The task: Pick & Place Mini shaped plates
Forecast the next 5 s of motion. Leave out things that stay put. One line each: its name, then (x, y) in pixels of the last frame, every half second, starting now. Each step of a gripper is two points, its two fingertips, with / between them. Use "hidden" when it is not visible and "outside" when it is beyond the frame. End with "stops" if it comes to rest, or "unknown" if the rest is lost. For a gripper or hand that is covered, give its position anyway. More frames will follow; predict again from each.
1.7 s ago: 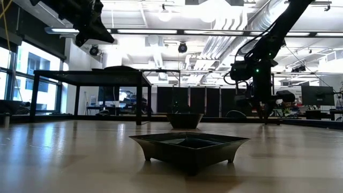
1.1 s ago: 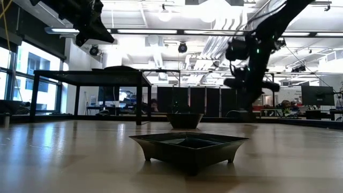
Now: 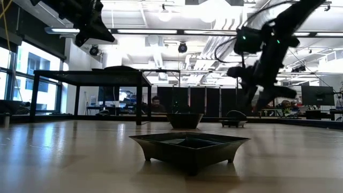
small black footed plate: (233, 123) (232, 123) (231, 123) (226, 123) (223, 123) (215, 107) (202, 81) (192, 56) (185, 32) (176, 16) (158, 31)
robot's left gripper: (114, 41)/(114, 41) (114, 41)/(114, 41) (114, 42)/(114, 42) (114, 42)/(114, 42) (115, 41)/(115, 41) (120, 47)/(120, 47) (127, 38)/(127, 38) (148, 31)/(152, 24) (167, 20)/(170, 13) (171, 16)/(171, 16) (165, 19)/(165, 19)
robot's right gripper: (243, 110)/(253, 114) (247, 123)/(251, 126) (240, 119)/(245, 122) (237, 122)/(237, 122) (235, 115)/(238, 118) (233, 123)/(236, 125) (223, 105)/(223, 105) (192, 36)/(192, 36) (188, 12)/(188, 12) (187, 9)/(187, 9) (187, 9)/(189, 11)

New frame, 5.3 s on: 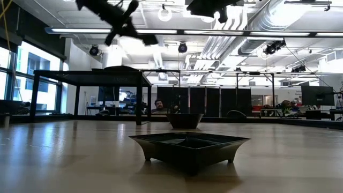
robot's left gripper: (143, 38)/(143, 38) (124, 61)/(124, 61) (128, 68)/(128, 68) (128, 68)/(128, 68) (127, 69)/(129, 67) (129, 67)/(129, 67) (125, 66)/(125, 66) (125, 73)/(125, 73) (130, 71)/(130, 71) (139, 73)/(139, 73) (144, 73)/(144, 73)

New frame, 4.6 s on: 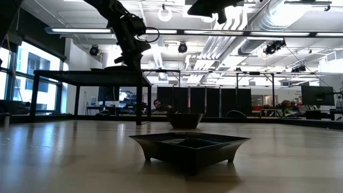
robot's left gripper: (140, 74)/(140, 74) (144, 72)/(144, 72) (126, 74)/(126, 74) (125, 74)/(125, 74) (126, 73)/(126, 72) (131, 67)/(134, 65) (147, 28)/(147, 28) (119, 24)/(119, 24) (98, 35)/(98, 35) (88, 47)/(88, 47) (87, 48)/(87, 48)
robot's right gripper: (187, 12)/(187, 13) (187, 12)/(187, 13) (187, 12)/(187, 13) (187, 12)/(187, 13) (187, 12)/(187, 13) (188, 13)/(188, 13) (193, 32)/(193, 32) (194, 37)/(194, 37) (204, 77)/(206, 79) (198, 110)/(201, 114) (196, 116)/(196, 116)

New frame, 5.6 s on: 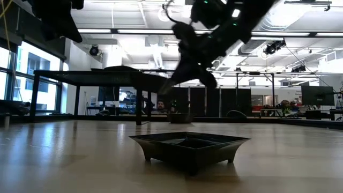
deep black angular dish: (151, 83) (95, 103) (96, 114) (96, 120) (96, 120) (94, 120) (109, 74) (116, 45) (116, 54) (107, 60) hidden
robot's left gripper: (81, 42)/(81, 42) (79, 44)/(79, 44) (80, 47)/(80, 47) (77, 86)/(77, 86) (71, 112)/(80, 108) (77, 115)/(78, 114) (91, 71)/(92, 71) (106, 33)/(106, 33) (111, 49)/(111, 49) (101, 54)/(101, 54) (100, 54)/(100, 54)
robot's right gripper: (170, 84)/(170, 84) (123, 99)/(123, 99) (138, 85)/(141, 88) (169, 81)/(169, 81) (191, 74)/(191, 74) (192, 72)/(193, 72) stops

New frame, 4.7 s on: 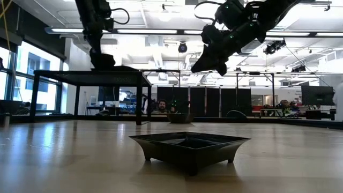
robot's left gripper: (100, 54)/(100, 54) (101, 54)/(101, 54) (108, 42)/(108, 42) (128, 32)/(128, 31) (84, 39)/(84, 39) (26, 23)/(26, 23) outside outside outside outside outside
robot's right gripper: (191, 71)/(191, 71) (191, 71)/(191, 71) (193, 69)/(193, 69) (195, 60)/(195, 60) (202, 71)/(202, 71) stops

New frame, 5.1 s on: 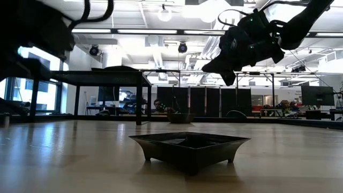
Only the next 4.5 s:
shallow black oval dish: hidden hidden hidden (123, 39) (124, 57) (121, 63) hidden hidden hidden hidden
robot's left gripper: outside outside (51, 36)/(51, 36) (119, 36)/(119, 36) (122, 56)/(122, 56) (120, 60)/(120, 60) (122, 60)/(121, 59) (140, 29)/(140, 29) (142, 19)/(142, 19) (131, 20)/(131, 20)
robot's right gripper: (202, 69)/(202, 69) (202, 69)/(202, 69) (202, 69)/(202, 69) (202, 69)/(202, 69) (202, 69)/(202, 69) (202, 69)/(202, 69) (202, 70)/(202, 70) (201, 72)/(201, 72) (194, 92)/(196, 93) (192, 112)/(194, 113)

